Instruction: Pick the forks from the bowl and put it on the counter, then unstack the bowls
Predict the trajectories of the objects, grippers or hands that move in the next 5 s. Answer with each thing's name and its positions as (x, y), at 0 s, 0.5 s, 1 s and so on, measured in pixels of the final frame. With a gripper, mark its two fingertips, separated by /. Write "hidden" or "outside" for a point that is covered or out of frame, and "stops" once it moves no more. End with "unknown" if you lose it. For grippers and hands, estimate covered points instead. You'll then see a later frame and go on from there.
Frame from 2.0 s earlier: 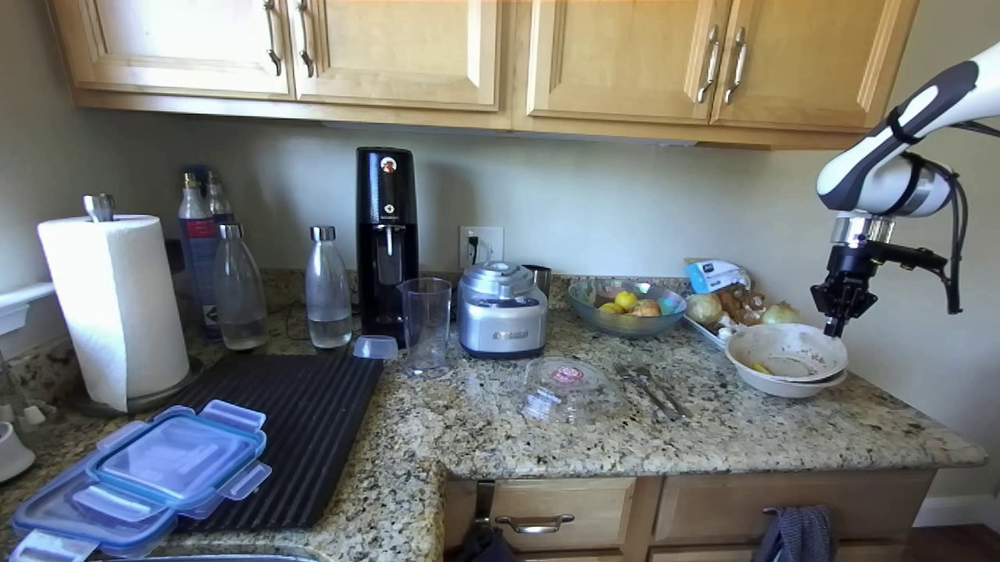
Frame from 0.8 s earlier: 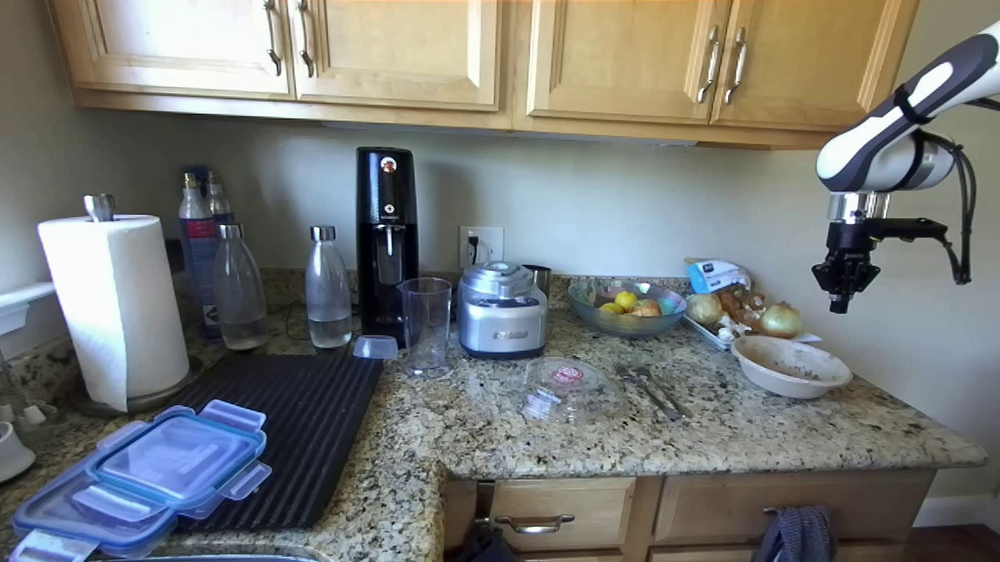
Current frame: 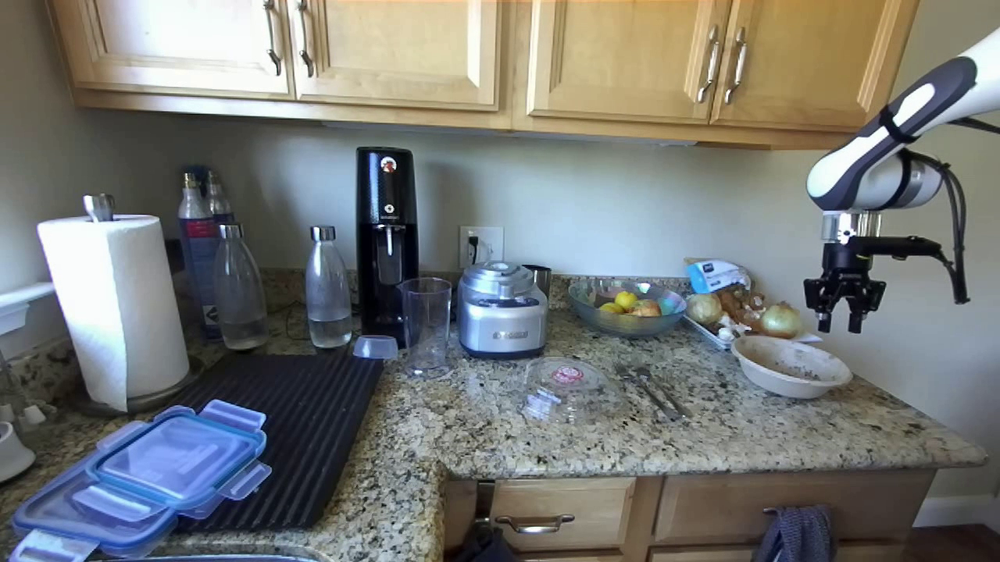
gripper: (854, 332)/(827, 333) (859, 339)/(819, 337) (858, 340)/(811, 335) (860, 354)/(808, 341) (867, 371)/(819, 358) (861, 380)/(825, 368) (856, 386)/(834, 379) (846, 381)/(841, 379) (846, 381)/(841, 379) (863, 385)/(832, 377) (875, 384)/(823, 370)

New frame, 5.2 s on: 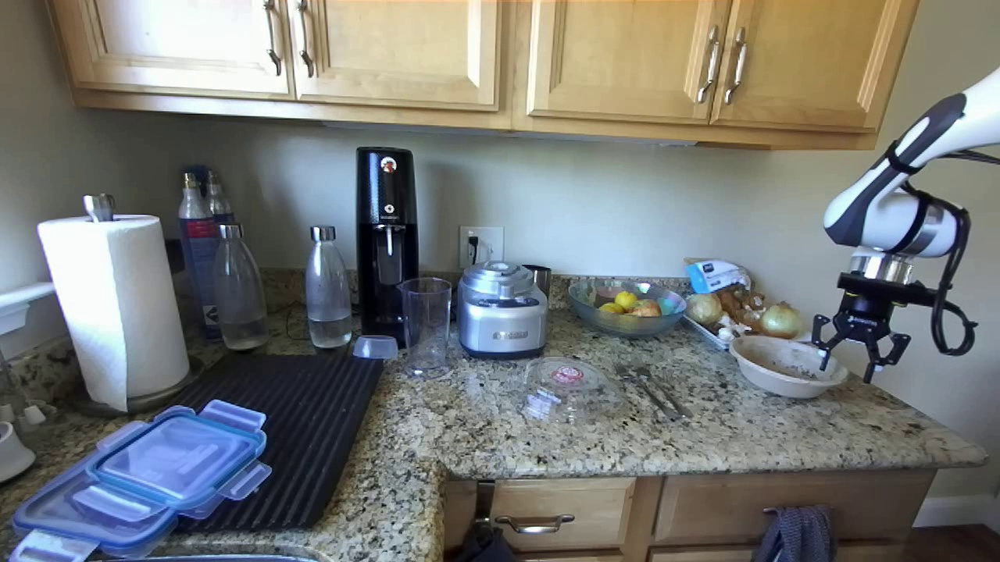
gripper: (867, 383)/(826, 371) (845, 374)/(832, 370) (840, 371)/(836, 370) (840, 371)/(836, 370) (846, 372)/(830, 368) (860, 372)/(818, 361) (868, 371)/(813, 357) (867, 374)/(812, 360) (857, 376)/(818, 366) (842, 375)/(831, 372) (837, 372)/(834, 371)

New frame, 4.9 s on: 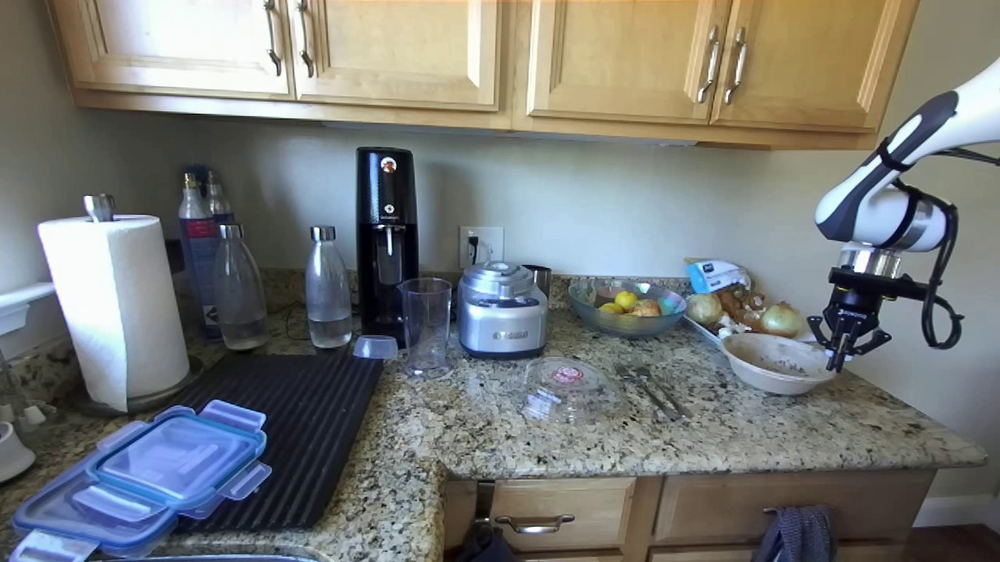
white bowl with food scraps: (780, 362) (784, 362) (787, 362) (786, 361) (791, 361) (797, 363) (799, 364) (797, 361) (794, 358) (790, 350) (787, 338)
plain white bowl: (780, 365) (784, 367) (787, 367) (786, 365) (791, 366) stops
gripper: (837, 372)/(834, 371) (842, 371)/(838, 371) (846, 369)/(842, 369) (845, 360)/(841, 359) (850, 358)/(846, 358) (860, 378)/(856, 378) (855, 377)/(851, 378) (853, 367)/(850, 367) (855, 348)/(852, 348) (844, 333)/(841, 333) (844, 314)/(842, 314)

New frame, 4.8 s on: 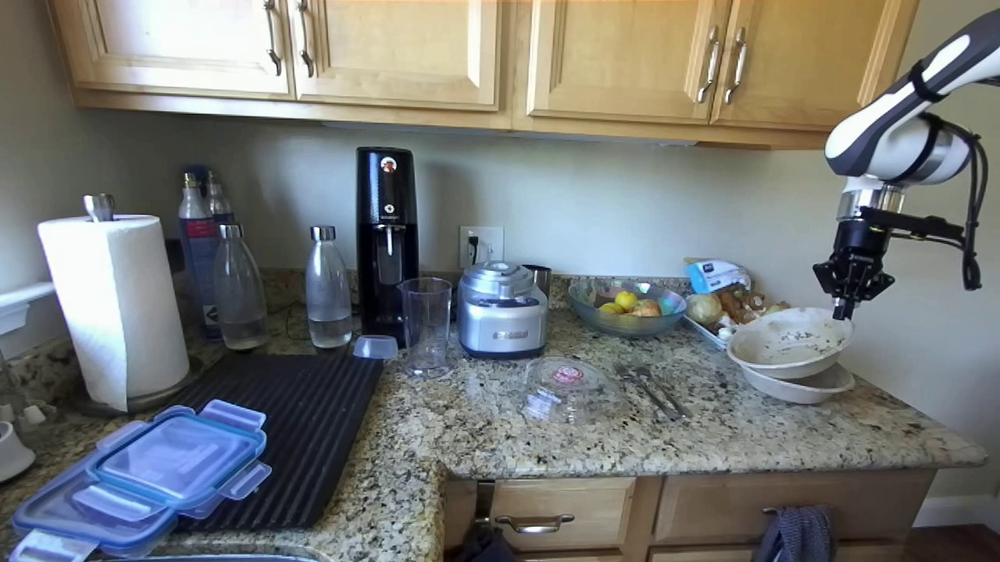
white bowl with food scraps: (789, 343) (783, 329) (761, 336) (745, 375) (733, 375) (721, 373) (709, 370) stops
gripper: (844, 321)/(842, 320) (837, 307)/(835, 306) (811, 312)/(810, 311) (788, 347)/(786, 347) (776, 373)/(775, 372) (760, 366)/(759, 366) (754, 354)/(751, 353) (764, 354)/(744, 349) (790, 340)/(756, 330) (814, 344)/(776, 337) (835, 351)/(794, 346)

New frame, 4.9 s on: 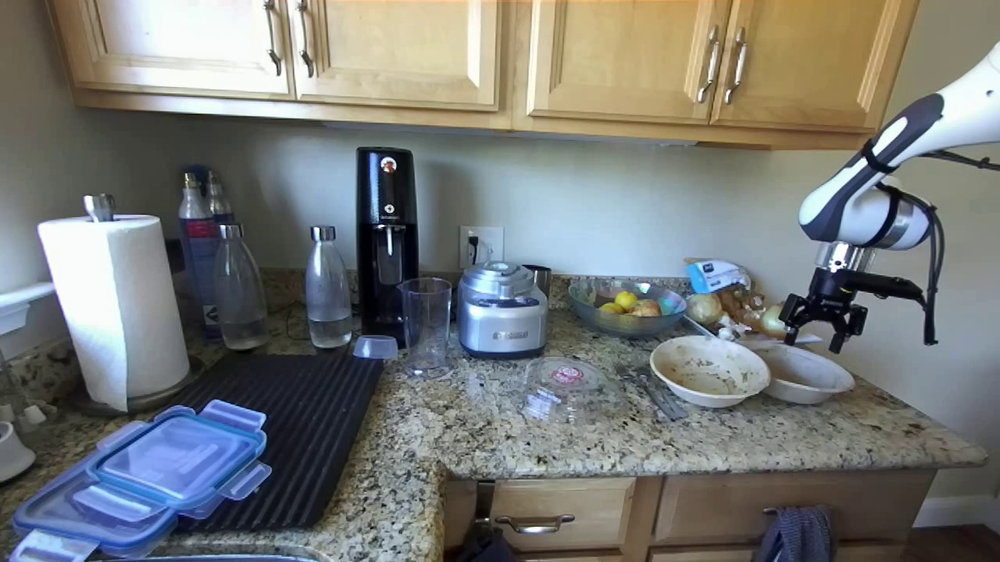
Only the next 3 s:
gripper: (833, 352)/(792, 346) (840, 356)/(809, 351) (842, 371)/(828, 368) (838, 366)/(835, 366) (847, 363)/(843, 363) (855, 365)/(840, 363) (864, 355)/(828, 351)

